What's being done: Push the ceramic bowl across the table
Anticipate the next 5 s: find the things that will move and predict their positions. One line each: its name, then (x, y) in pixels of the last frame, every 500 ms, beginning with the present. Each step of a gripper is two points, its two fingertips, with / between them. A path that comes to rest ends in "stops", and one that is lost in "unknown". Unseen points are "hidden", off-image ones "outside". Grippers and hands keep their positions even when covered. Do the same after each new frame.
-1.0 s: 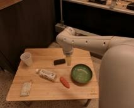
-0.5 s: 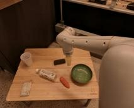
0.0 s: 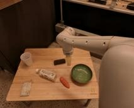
robot's right gripper: (68, 64)/(68, 52) (68, 64)/(68, 52) (68, 64)/(68, 52) (75, 64)/(75, 51) (79, 67)/(79, 55) (83, 71)/(84, 59) (82, 71)/(83, 61) (82, 69)/(83, 65) (80, 67)/(80, 66) (78, 66)/(78, 65) (79, 66)/(79, 65)

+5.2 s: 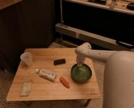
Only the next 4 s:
green ceramic bowl: (81, 73) (81, 72) (80, 71) (80, 70) (79, 69) (77, 67) (76, 65) (75, 64) (74, 63)
robot's right gripper: (78, 65)/(78, 64) (77, 65)/(77, 64) (76, 64)/(76, 63) (75, 63)/(75, 62) (73, 63)/(73, 62) (72, 62)/(72, 61) (70, 60)/(70, 59) (69, 59)/(69, 58) (68, 58)/(68, 57)

